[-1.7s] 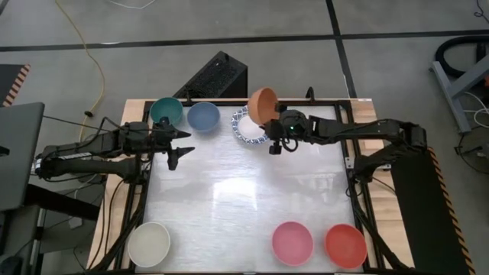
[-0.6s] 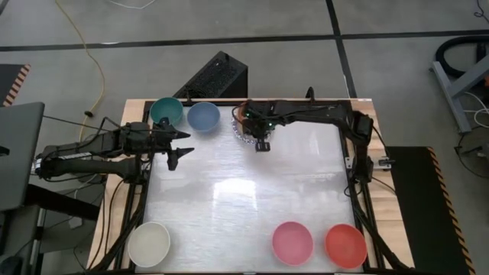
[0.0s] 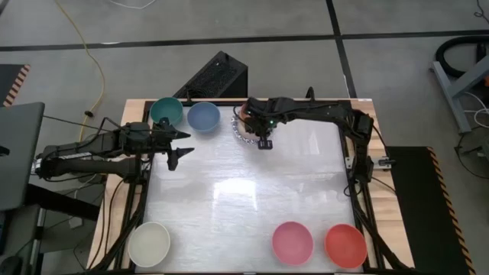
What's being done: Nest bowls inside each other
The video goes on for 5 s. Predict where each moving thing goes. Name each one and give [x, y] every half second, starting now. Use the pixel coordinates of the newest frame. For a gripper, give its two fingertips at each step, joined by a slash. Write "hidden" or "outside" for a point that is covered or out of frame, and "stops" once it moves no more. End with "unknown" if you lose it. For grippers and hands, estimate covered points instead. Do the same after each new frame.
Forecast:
robot's left gripper: [190, 136]/[194, 148] [190, 136]/[194, 148] [190, 136]/[194, 148] [190, 136]/[194, 148] [190, 136]/[194, 148] [190, 134]/[194, 146] [189, 133]/[194, 145] [193, 134]/[197, 146] [202, 135]/[206, 147] [203, 123]/[208, 133] [205, 131]/[206, 133]
robot's right gripper: [255, 134]/[255, 134] [255, 133]/[255, 132] [257, 133]/[257, 133] [257, 133]/[257, 132] [260, 136]/[260, 136] [257, 134]/[256, 131] [257, 135]/[256, 126] [253, 129]/[253, 118] [256, 127]/[255, 116] stops

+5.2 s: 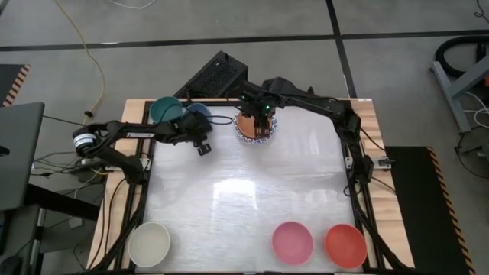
blue bowl: [197, 118] [212, 128] [220, 143] [221, 142] [221, 137] [223, 136] [226, 136] [231, 139] [242, 119] [252, 100] [257, 100]
robot's left gripper: [208, 134]/[208, 134] [217, 146]/[217, 146] [220, 166]/[220, 166] [221, 148]/[221, 149] [222, 142]/[222, 142] [225, 141]/[225, 141] [225, 141]/[225, 141] [229, 145]/[228, 145] [226, 142]/[226, 148] [194, 130]/[200, 143] [175, 127]/[179, 141]
robot's right gripper: [259, 126]/[260, 115] [255, 121]/[258, 112] [244, 136]/[245, 126] [237, 127]/[241, 115] [230, 124]/[236, 112] [233, 123]/[238, 112] [237, 123]/[239, 118] [240, 122]/[240, 122] [250, 106]/[250, 106] [266, 83]/[266, 83] [266, 94]/[266, 94]

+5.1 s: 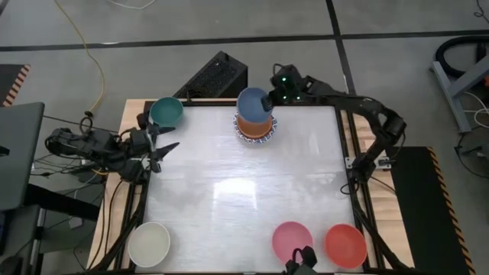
blue bowl: [254, 105] [256, 115] [256, 119] [255, 119] [254, 121] stops
teal bowl: [167, 112] [167, 112] [167, 112] [167, 112] hidden hidden hidden [168, 113] [172, 116] [191, 124] [210, 130]
robot's left gripper: [175, 129]/[180, 142] [176, 130]/[180, 143] [174, 126]/[179, 138] [182, 127]/[189, 138] [181, 121]/[189, 130] [181, 115]/[188, 123] [174, 114]/[182, 121] [177, 121]/[182, 127] [181, 125]/[181, 125] [196, 141]/[196, 141] [212, 150]/[212, 150]
robot's right gripper: [264, 98]/[264, 97] [263, 108]/[263, 108] [264, 111]/[267, 109] [260, 112]/[265, 108] [259, 111]/[264, 107] [257, 115]/[262, 111] [258, 115]/[262, 111] [258, 116]/[262, 111] [261, 112]/[265, 107] [261, 113]/[265, 107] [253, 125]/[255, 117]

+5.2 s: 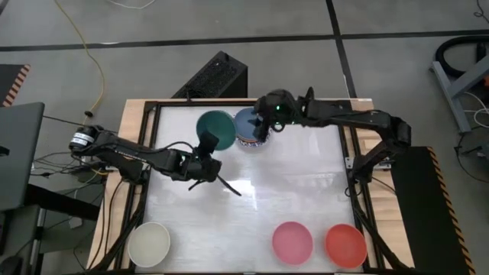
teal bowl: [216, 130] [216, 118] [221, 114] [236, 120] [243, 123] [254, 110] [259, 105] [253, 114] [252, 118] stops
robot's left gripper: [215, 141]/[215, 141] [210, 122]/[210, 122] [222, 122]/[222, 122] [233, 126]/[233, 126] [237, 129]/[237, 129] [236, 130]/[235, 136] [189, 117]/[192, 131] [178, 117]/[182, 129] [179, 119]/[183, 131] [180, 125]/[183, 137] [180, 128]/[183, 140]
robot's right gripper: [247, 121]/[251, 113] [237, 114]/[242, 104] [236, 109]/[242, 100] [243, 106]/[249, 98] [255, 104]/[257, 102] [262, 99]/[263, 98] [266, 99]/[267, 98] [254, 106]/[255, 105] [256, 112]/[260, 110] [254, 109]/[261, 105] [252, 105]/[258, 101]

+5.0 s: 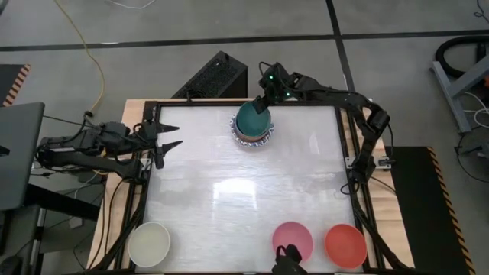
white bowl: [149, 244] [149, 244] [149, 244] [149, 244] [149, 244] [149, 244] [149, 244] [149, 244] [150, 241] [170, 210] [201, 160]
robot's left gripper: [180, 128]/[183, 140] [180, 129]/[183, 140] [180, 129]/[183, 141] [181, 134]/[183, 146] [181, 141]/[183, 153] [172, 173]/[171, 184] [165, 203]/[161, 214] [162, 214]/[158, 225] [160, 219]/[156, 229] [171, 194]/[171, 194] [191, 135]/[191, 135]
robot's right gripper: [252, 105]/[258, 101] [252, 110]/[258, 104] [256, 100]/[262, 95] [262, 110]/[266, 107] [259, 111]/[262, 107] [256, 114]/[259, 110] [256, 114]/[258, 111] [255, 115]/[258, 111] [254, 117]/[257, 113] [253, 115]/[255, 111] [249, 108]/[252, 104]

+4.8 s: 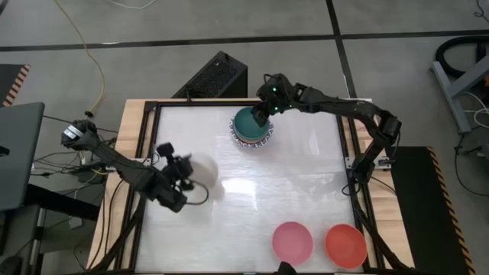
white bowl: [199, 173] [205, 141] [228, 140] [243, 131] [236, 105] [235, 104] [235, 103] [234, 101] [235, 101] [237, 103] [239, 109]
robot's left gripper: [192, 156]/[192, 156] [185, 120]/[185, 120] [218, 137]/[218, 137] [235, 113]/[235, 113] [219, 91]/[219, 91] [225, 97]/[225, 97] [218, 88]/[218, 88] [218, 89]/[218, 89] [222, 93]/[223, 93] [224, 94]/[225, 95] [223, 95]/[231, 106]
robot's right gripper: [250, 113]/[252, 109] [246, 101]/[249, 96] [247, 112]/[251, 106] [290, 115]/[295, 111] [280, 120]/[286, 117] [262, 122]/[268, 118] [245, 116]/[250, 111] [243, 106]/[248, 102] [249, 99]/[254, 94] [256, 93]/[256, 92] [256, 97]/[256, 96]

